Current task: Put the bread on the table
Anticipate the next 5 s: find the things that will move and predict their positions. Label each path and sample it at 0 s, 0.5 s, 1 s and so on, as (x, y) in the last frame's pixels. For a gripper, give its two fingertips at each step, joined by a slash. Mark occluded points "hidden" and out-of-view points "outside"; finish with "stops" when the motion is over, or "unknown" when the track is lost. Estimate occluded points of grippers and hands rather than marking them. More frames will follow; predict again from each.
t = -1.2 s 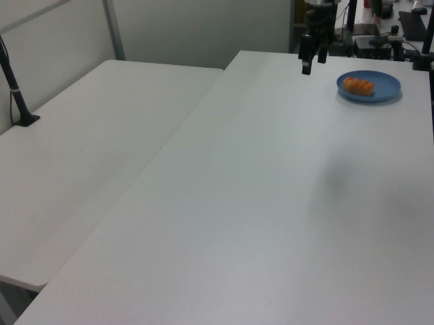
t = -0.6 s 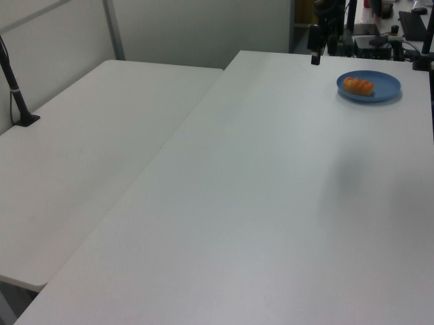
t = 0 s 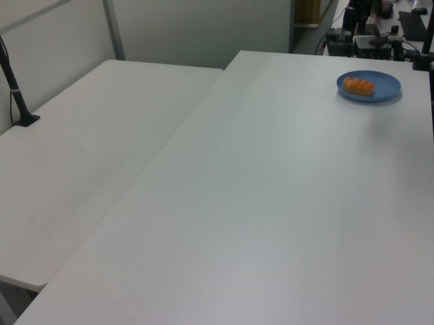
orange bread roll: (359, 87) (359, 87) (359, 87) (359, 87) (359, 86) (362, 82) (354, 63) (317, 58) (284, 84) (265, 113) (250, 137)
gripper: (360, 33)/(348, 43) (370, 40)/(357, 51) (375, 61)/(363, 73) (366, 78)/(355, 89) (362, 85)/(356, 91) (361, 85)/(360, 87) (361, 62)/(360, 64) (318, 58)/(317, 59) (283, 85)/(282, 86) (262, 120)/(261, 121) (252, 137)/(251, 139)

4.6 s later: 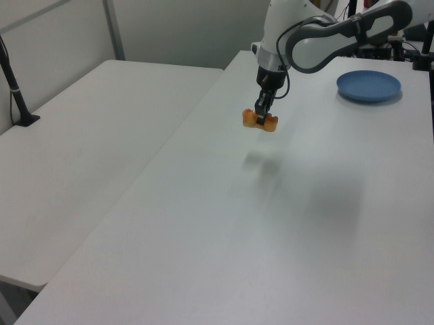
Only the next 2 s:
orange bread roll: (260, 121) (247, 143) stops
gripper: (261, 122)/(260, 124) (249, 143)/(247, 147) (251, 141)/(243, 154) (252, 138)/(241, 153) (283, 91)/(270, 105)

